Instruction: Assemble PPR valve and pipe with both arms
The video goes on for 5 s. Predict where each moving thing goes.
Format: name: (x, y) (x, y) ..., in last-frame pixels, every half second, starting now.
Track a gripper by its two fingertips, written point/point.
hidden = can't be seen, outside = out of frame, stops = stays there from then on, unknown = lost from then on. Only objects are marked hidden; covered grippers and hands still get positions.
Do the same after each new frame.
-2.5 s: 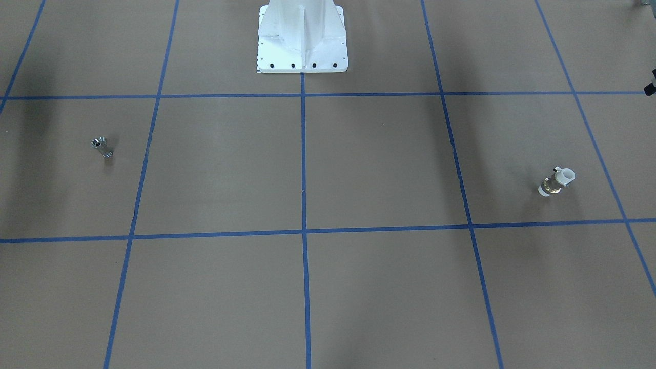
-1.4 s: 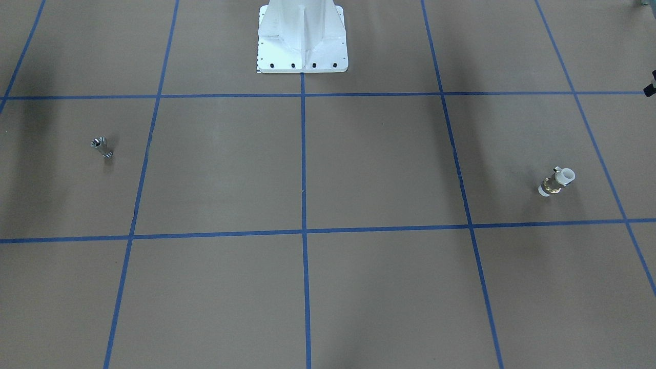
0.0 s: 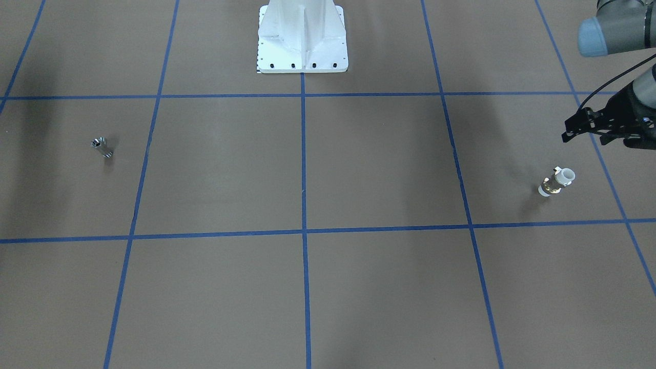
white and brass PPR valve: (557, 181) (557, 181) (557, 181) (557, 181) (557, 181) (557, 181) (557, 181) (558, 181) (535, 178) (508, 175) (439, 168)
robot's left gripper: (600, 143)/(564, 140) (583, 162)/(547, 160) (580, 171)/(545, 168) (577, 173)/(547, 171) (572, 175)/(548, 173) (572, 175)/(548, 173) (572, 175)/(549, 173) (568, 175)/(555, 174) (567, 174)/(553, 173) (513, 164)/(498, 164) (398, 145)/(383, 146)

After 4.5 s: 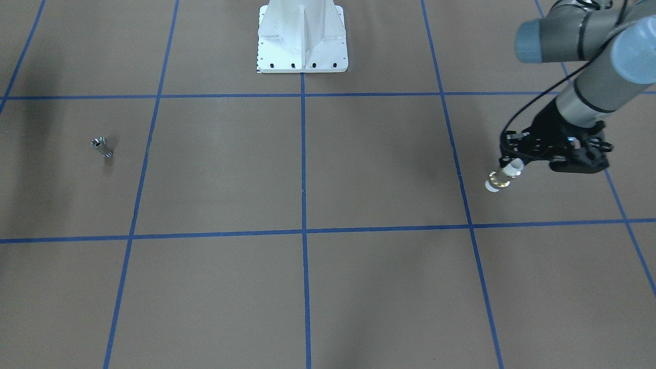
white and brass PPR valve: (505, 174) (433, 168) (361, 162) (306, 158) (306, 163) (306, 169) (305, 172) stops
robot's left gripper: (503, 163)/(488, 162) (390, 143)/(375, 144) (333, 137)/(319, 139) (312, 147)/(298, 150) (310, 154)/(296, 157) (313, 159)/(299, 162) (310, 159)/(297, 163) (311, 160)/(297, 164) (310, 161)/(296, 165) (316, 159)/(289, 166) (340, 140)/(304, 148)

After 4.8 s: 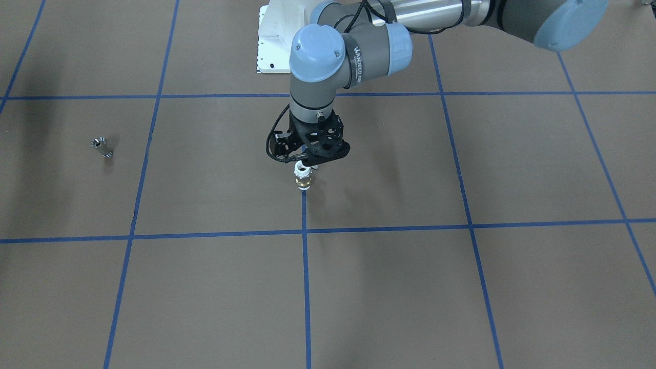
small metal pipe fitting: (102, 148) (102, 148) (102, 148) (102, 148) (102, 148) (102, 148) (102, 148) (102, 148) (102, 148) (102, 148) (141, 148)
robot's left gripper: (325, 149)/(289, 158) (378, 128)/(342, 133) (428, 118)/(392, 118) (483, 119)/(445, 116) (503, 121)/(466, 119) (506, 123)/(469, 121) stops
robot's right gripper: outside outside (20, 144)/outside (71, 140)/(35, 144) (98, 139)/(64, 141) (107, 139)/(73, 140) (116, 139)/(83, 140) (120, 140)/(88, 141) (120, 141)/(94, 142) (114, 142)/(102, 143) (124, 139)/(114, 140)

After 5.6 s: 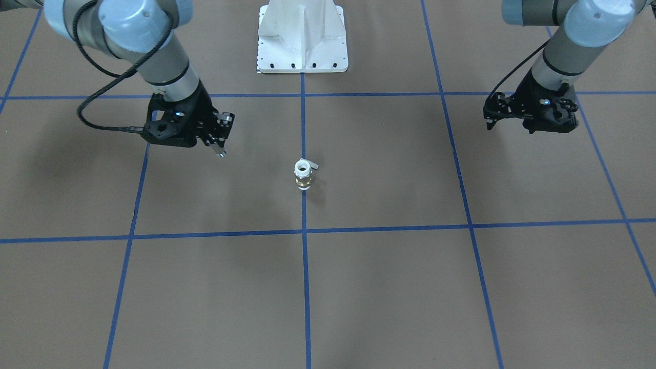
small metal pipe fitting: (218, 148) (261, 151) (301, 154) (301, 156) (301, 158) stops
robot's left gripper: (529, 131)/(491, 127) (568, 135)/(528, 130) stops
robot's right gripper: (224, 144)/(212, 143) (295, 153)/(284, 150) (308, 154)/(297, 151) (308, 154)/(297, 151) (306, 157)/(296, 154) (308, 160)/(297, 157) stops

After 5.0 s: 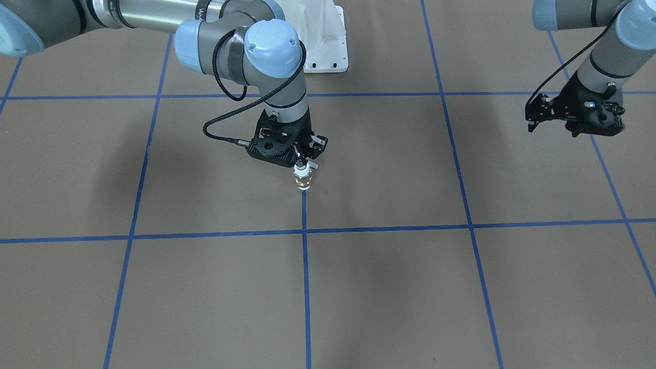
robot's left gripper: (572, 134)/(531, 129) (572, 134)/(531, 129) (572, 135)/(532, 130) (592, 133)/(551, 127) (648, 133)/(605, 125) outside/(637, 120) outside/(645, 119) outside/(653, 122) outside/(653, 120) outside/(649, 115) outside/(647, 98)
robot's right gripper: (308, 164)/(296, 160) (312, 165)/(291, 159) (316, 162)/(283, 153) (255, 147)/(219, 139) (154, 146)/(117, 141) (26, 137)/outside outside outside outside stops

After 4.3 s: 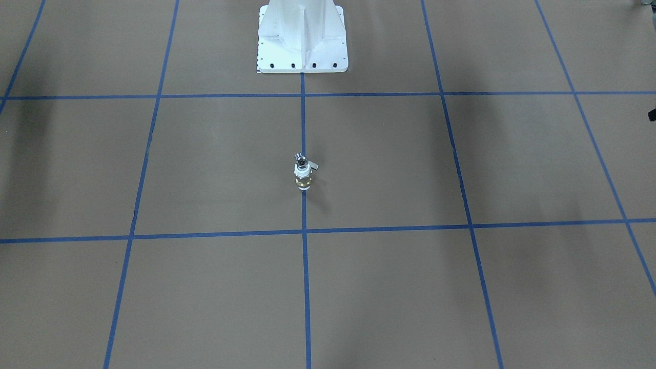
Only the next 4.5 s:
robot's left gripper: outside/(652, 118) outside/(648, 106) outside/(649, 98) outside/(654, 102) outside/(655, 102) outside outside outside stops

